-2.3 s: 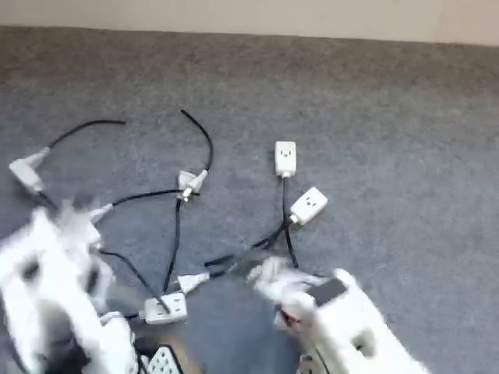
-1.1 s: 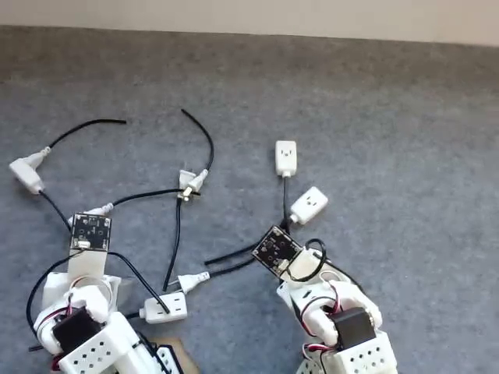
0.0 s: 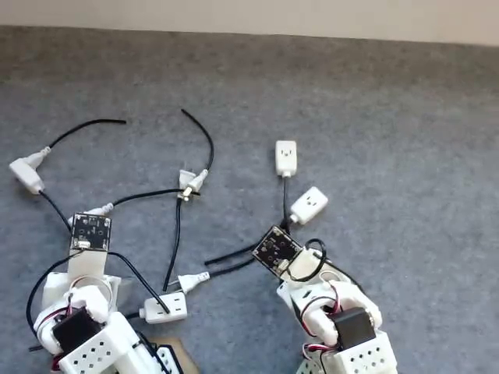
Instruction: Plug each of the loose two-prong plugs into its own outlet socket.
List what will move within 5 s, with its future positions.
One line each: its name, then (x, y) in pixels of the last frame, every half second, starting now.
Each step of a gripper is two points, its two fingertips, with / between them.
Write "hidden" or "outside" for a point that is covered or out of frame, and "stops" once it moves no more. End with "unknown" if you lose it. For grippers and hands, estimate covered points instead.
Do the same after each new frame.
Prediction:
left gripper: (131, 284)/(92, 277) (131, 284)/(92, 277) (131, 284)/(92, 277) (138, 284)/(102, 273) (151, 285)/(118, 266) (163, 276)/(128, 259) (173, 258)/(128, 253) (172, 255)/(124, 252) (165, 244)/(116, 241) (146, 212)/(91, 208) (126, 210)/(72, 213)
right gripper: (282, 269)/(290, 261) (282, 269)/(290, 261) (282, 269)/(290, 261) (282, 269)/(290, 261) (282, 269)/(290, 261) (282, 269)/(290, 261) (288, 267)/(296, 260) (313, 251)/(324, 247) (332, 220)/(344, 218) (334, 214)/(346, 213) (324, 218)/(336, 217)

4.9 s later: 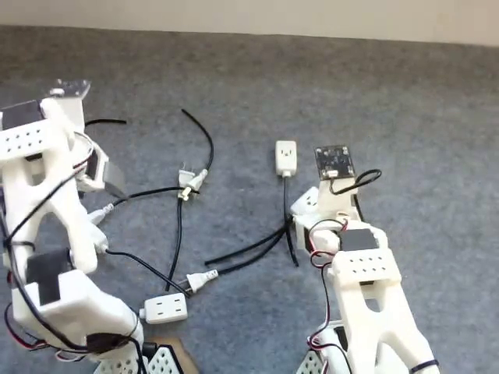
white socket with inserted plug: (93, 231) (93, 231) (90, 225) (88, 219) (86, 213) (86, 213) (86, 210) (71, 185) (59, 165) hidden hidden
left gripper: (127, 198)/(74, 204) (120, 257)/(66, 248) (95, 237)/(55, 231) (70, 217)/(44, 215) (45, 196)/(33, 198) (94, 229)/(66, 224) (94, 224)/(75, 223) (78, 196)/(60, 197) (70, 173)/(51, 175) (98, 166)/(67, 168) (125, 160)/(84, 160)

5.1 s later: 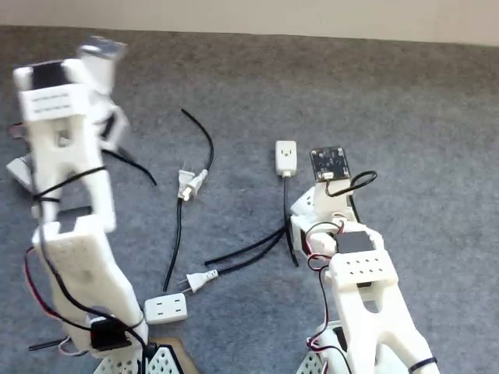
left gripper: (131, 158)/(87, 159) (152, 219)/(124, 198) (155, 250)/(137, 223) (130, 238)/(114, 226) (109, 228)/(95, 228) (109, 229)/(95, 229) (66, 225)/(52, 226) outside outside outside outside
right gripper: (320, 220)/(332, 218) (319, 221)/(331, 219) (309, 220)/(321, 217) (286, 218)/(298, 213) (260, 225)/(272, 218) (226, 269)/(234, 257) (210, 289)/(224, 252) (207, 288)/(227, 235) (202, 289)/(218, 247) (205, 285)/(215, 258) (218, 270)/(228, 249)

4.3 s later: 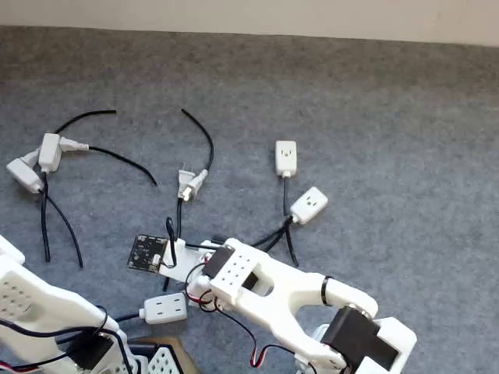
white two-prong plug: hidden hidden hidden hidden hidden hidden hidden (237, 213) (269, 205) (293, 205) (294, 205)
left gripper: outside outside outside outside outside outside outside (160, 200)/(121, 187) (151, 288)/(133, 261) (152, 318)/(146, 286) (156, 320)/(155, 290)
right gripper: (200, 291)/(210, 261) (213, 276)/(223, 252) (226, 261)/(235, 244) (237, 249)/(246, 237) (239, 249)/(248, 237) (231, 252)/(241, 239) (226, 237)/(238, 224) (235, 224)/(247, 211) (268, 216)/(281, 204) (292, 215)/(307, 205) (293, 214)/(307, 204)

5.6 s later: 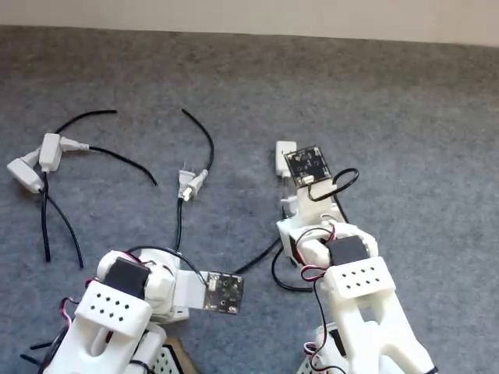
white outlet socket: (167, 309) (173, 300) (179, 291) (185, 283) (177, 275) (177, 268) (178, 261) (178, 253) (181, 256) (182, 258) (183, 263)
white two-prong plug: (186, 181) (186, 175) (186, 169) (186, 163) (186, 161) (186, 158) (186, 155) (186, 153) stops
left gripper: (162, 321)/(166, 295) (168, 314)/(171, 287) (174, 307)/(176, 280) (179, 300)/(182, 273) (171, 294)/(172, 265) (167, 280)/(164, 255) (162, 267)/(156, 245) (158, 253)/(148, 235) (167, 270)/(159, 247) (168, 277)/(161, 252) (166, 274)/(158, 249)

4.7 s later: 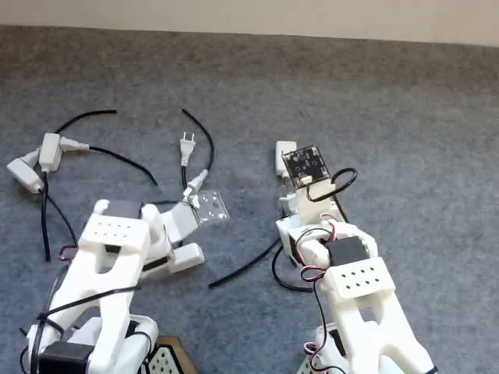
white outlet socket: (182, 258) (184, 267) (185, 276) (186, 282) (186, 282) (188, 260) (195, 250) (198, 246) stops
left gripper: (165, 277)/(158, 252) (167, 272)/(158, 247) (169, 268)/(158, 243) (169, 270)/(160, 241) (177, 298)/(173, 262) (184, 278)/(182, 249) (190, 269)/(188, 241) (194, 266)/(187, 233) (183, 246)/(169, 216) (150, 213)/(103, 212) (158, 210)/(108, 199)
right gripper: (293, 213)/(307, 203) (293, 213)/(307, 203) (293, 213)/(307, 203) (293, 213)/(307, 203) (293, 213)/(307, 203) (293, 213)/(307, 203) (293, 213)/(307, 203) (293, 213)/(307, 203) (289, 217)/(303, 206) (258, 235)/(271, 223) (211, 245)/(222, 231)

